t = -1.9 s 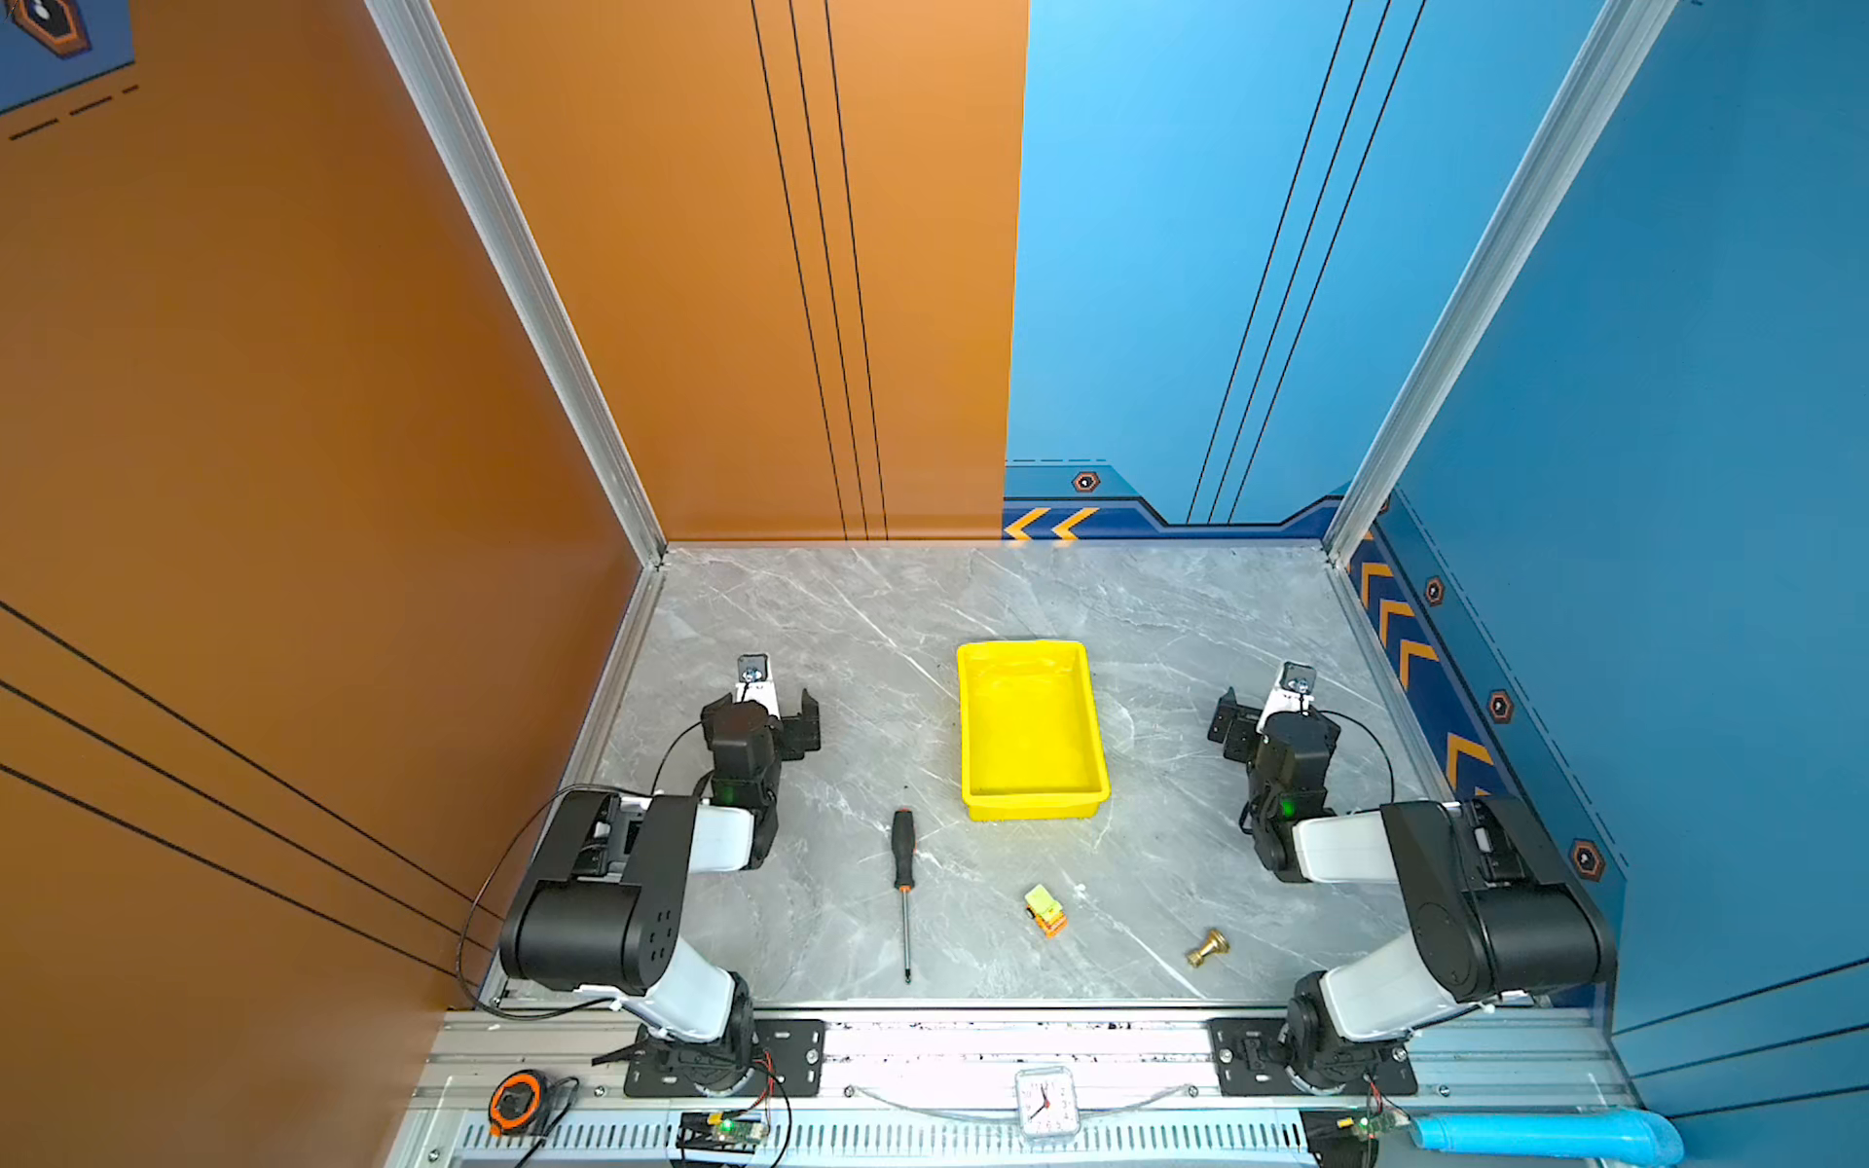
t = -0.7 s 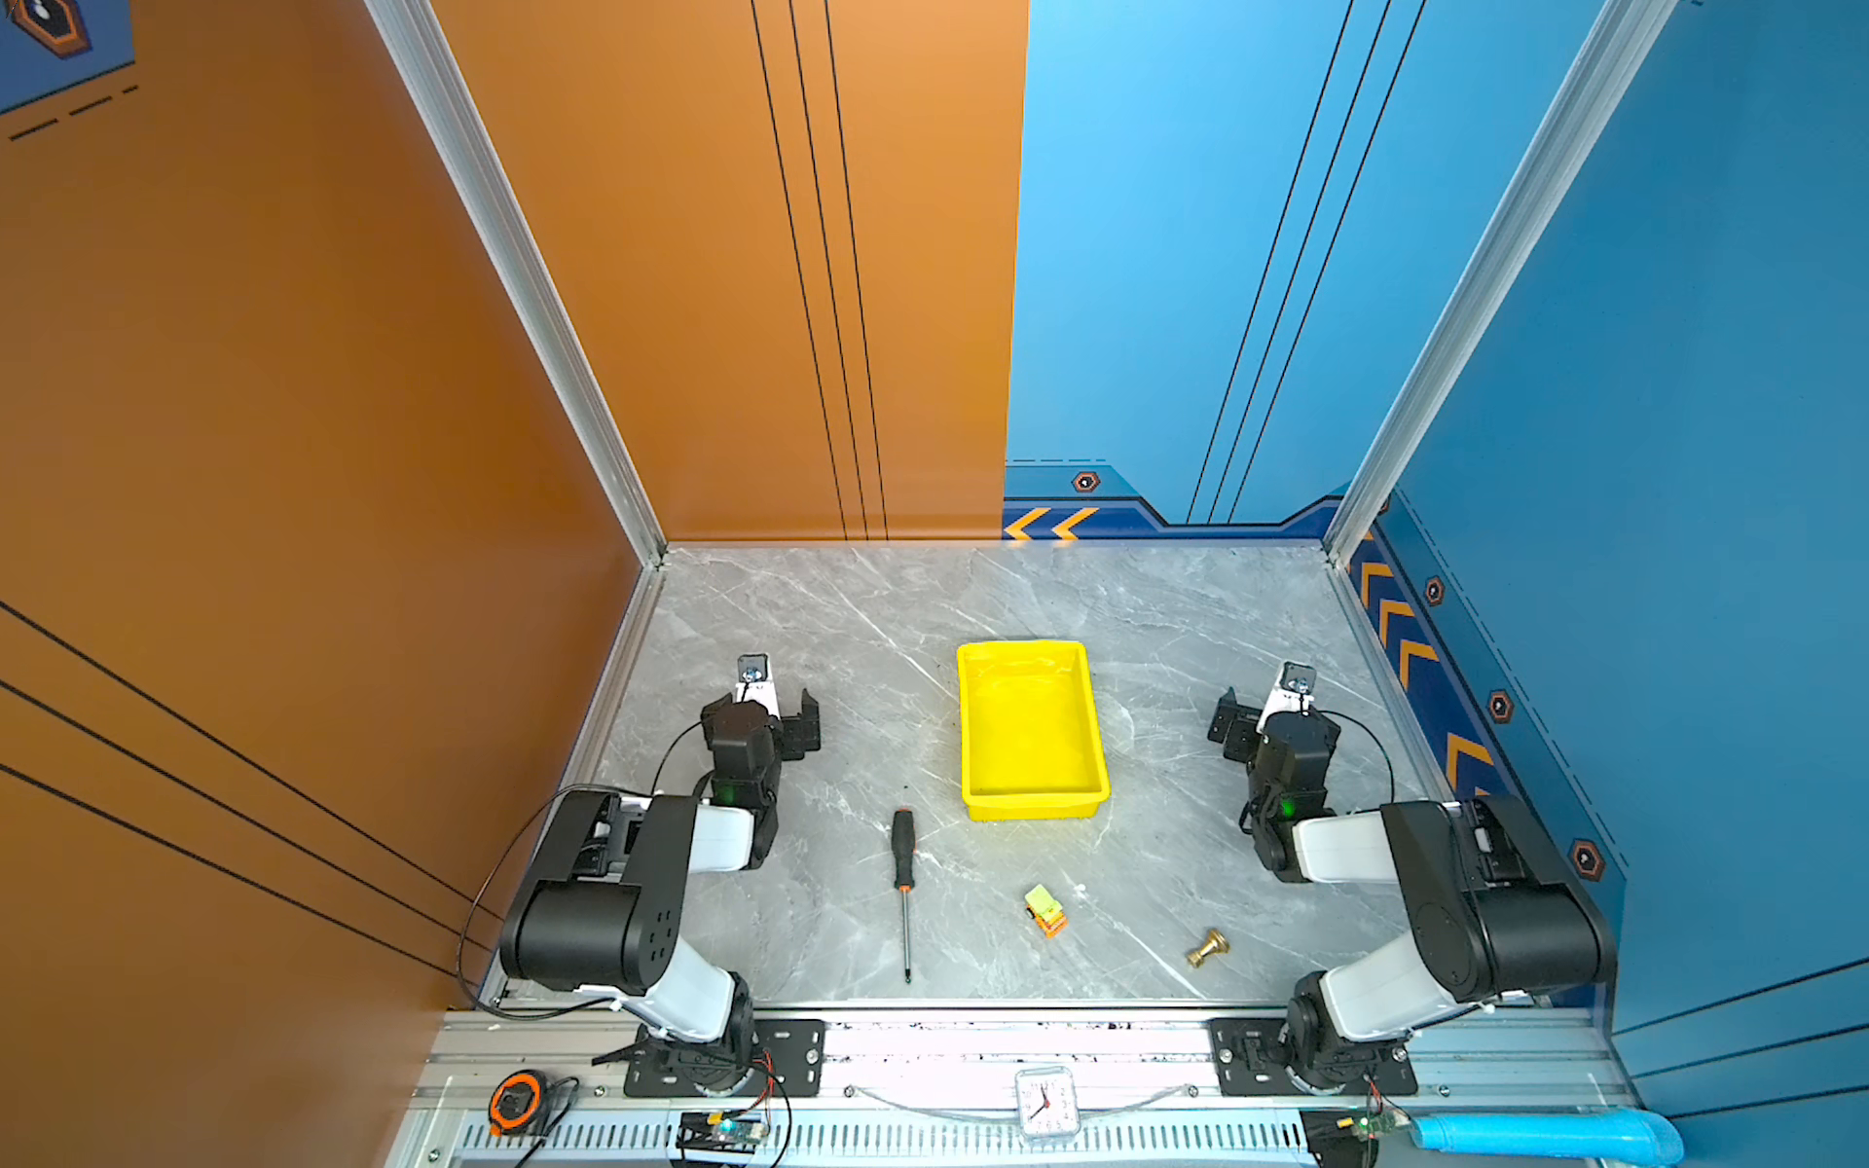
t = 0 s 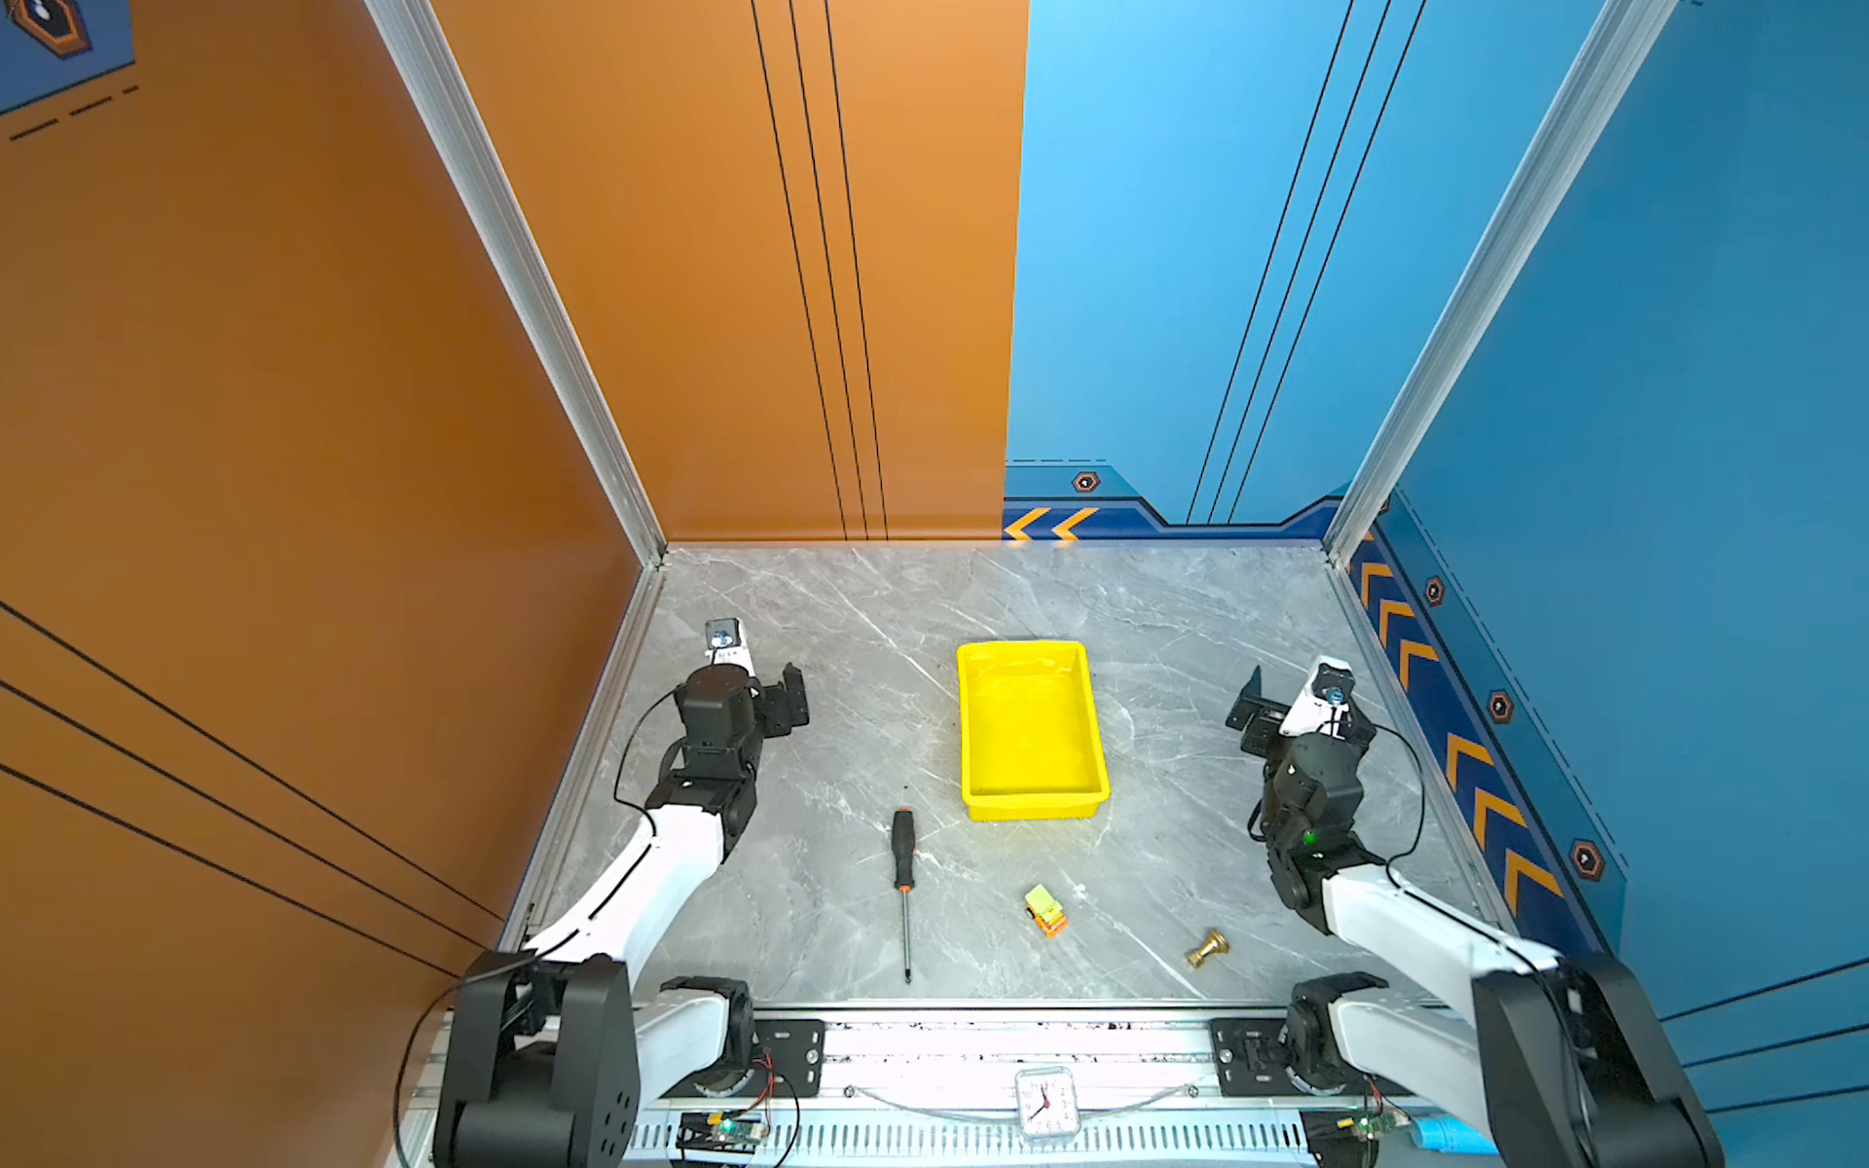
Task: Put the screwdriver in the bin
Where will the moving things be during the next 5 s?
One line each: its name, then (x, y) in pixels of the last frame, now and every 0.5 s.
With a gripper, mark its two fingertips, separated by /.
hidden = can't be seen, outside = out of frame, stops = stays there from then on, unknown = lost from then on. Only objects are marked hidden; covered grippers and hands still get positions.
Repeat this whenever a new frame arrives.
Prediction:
black-handled screwdriver: (905, 885) (905, 885) (905, 885) (905, 885) (905, 885) (901, 838) (964, 725) (1017, 698) (1033, 717) stops
robot's left gripper: (715, 679)/(790, 669) (787, 773)/(864, 760) (826, 837)/(904, 831) (867, 838)/(931, 834) (889, 843)/(920, 841) (882, 822)/(905, 820) (949, 657)/(973, 654) (1012, 656)/(1034, 654) (1021, 679)/(1042, 678) (1015, 698)/(1036, 696) (1015, 701)/(1038, 699)
robot's right gripper: (1258, 670)/(1341, 694) (1191, 648)/(1272, 668) (1015, 781)/(1078, 734) (989, 821)/(1045, 766) (1006, 808)/(1065, 760) (1014, 788)/(1076, 746) (1064, 731)/(1133, 709) (1090, 723)/(1160, 707) stops

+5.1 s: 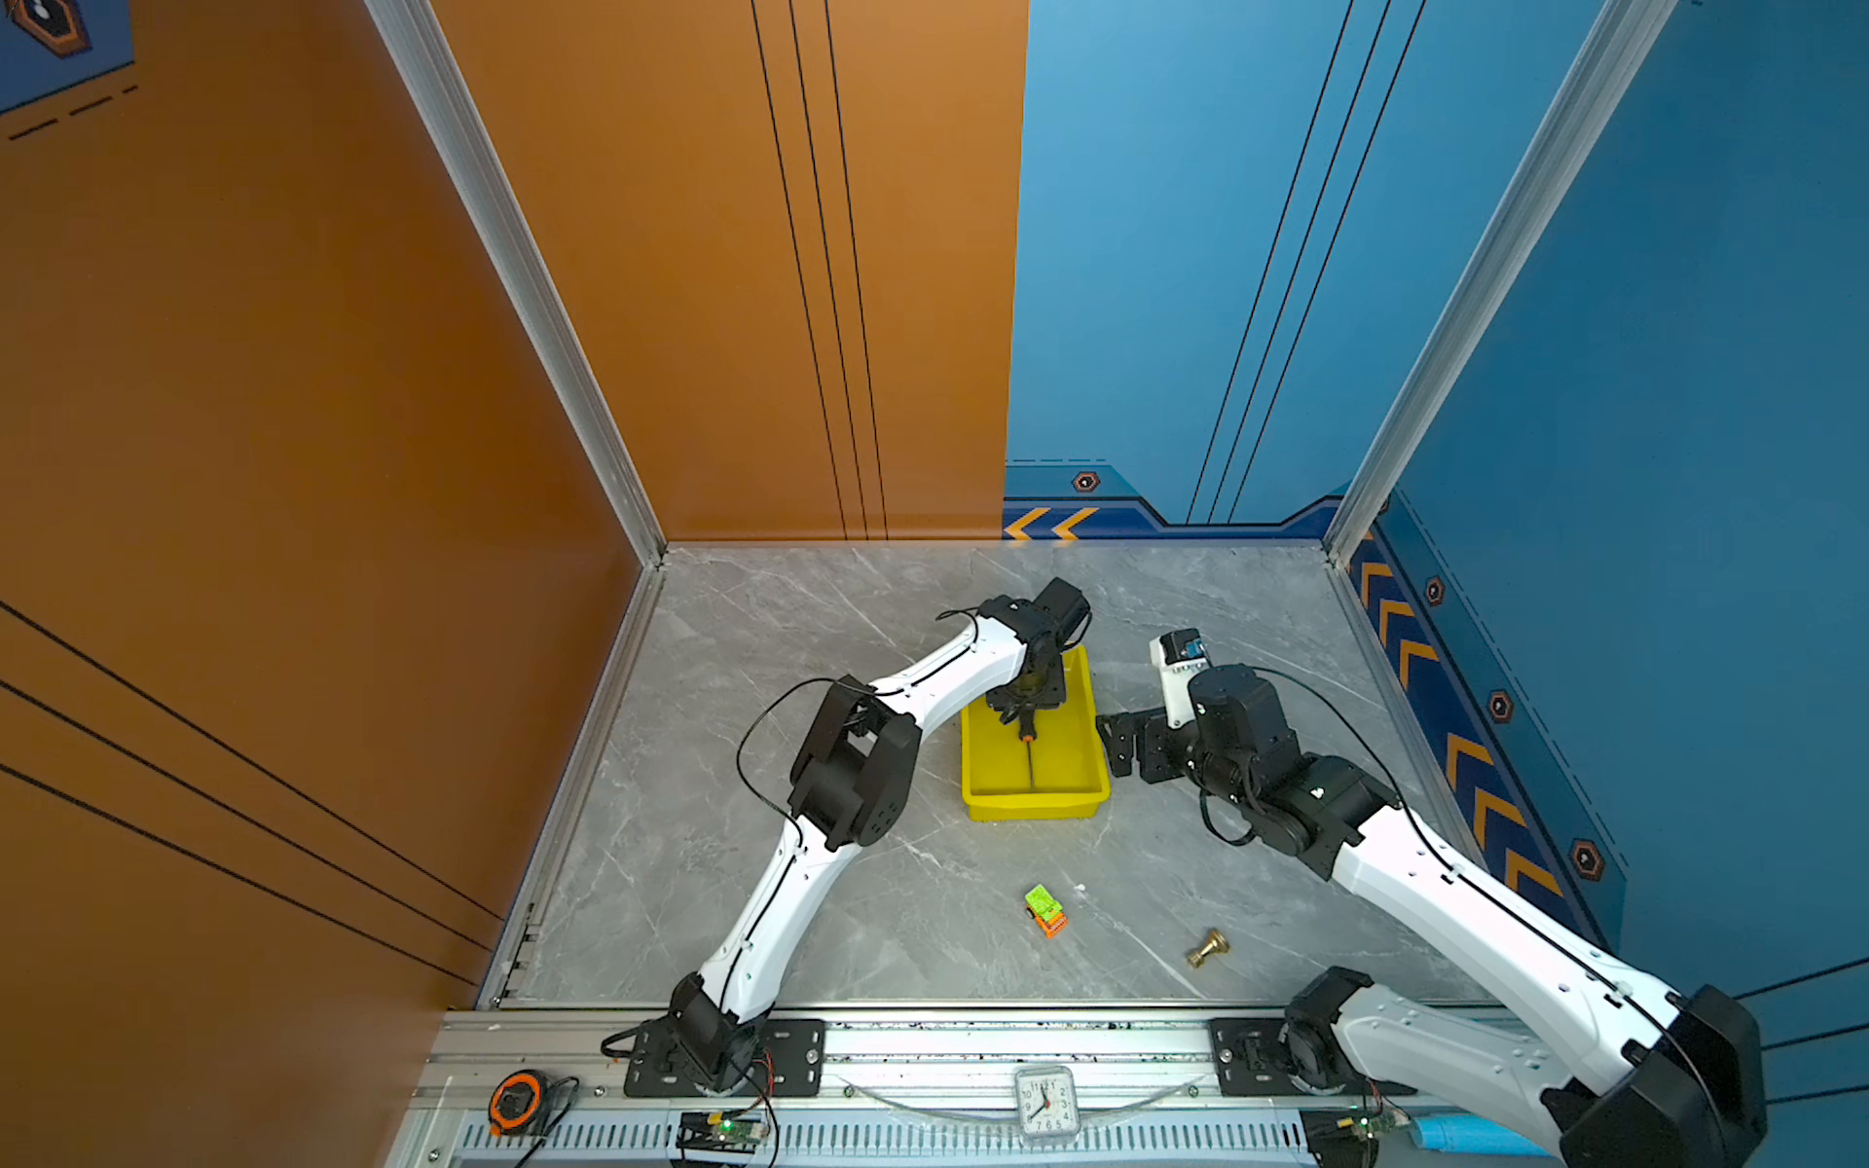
robot's left gripper: (1012, 701)/(1041, 699) (997, 679)/(1061, 676) (855, 725)/(930, 724) (705, 752)/(782, 738) (714, 736)/(788, 729) (716, 724)/(791, 716) (716, 724)/(791, 716) (720, 725)/(793, 719) (724, 714)/(797, 709) (731, 707)/(802, 705) (711, 710)/(782, 701)
robot's right gripper: (1099, 721)/(1171, 707) (1108, 709)/(1184, 698) (1239, 696)/(1321, 720) (1268, 750)/(1351, 772) (1258, 741)/(1338, 761) (1271, 730)/(1354, 752) (1263, 745)/(1344, 766) (1250, 729)/(1329, 748) (1239, 710)/(1316, 726) (1223, 705)/(1297, 718) (1226, 695)/(1300, 709)

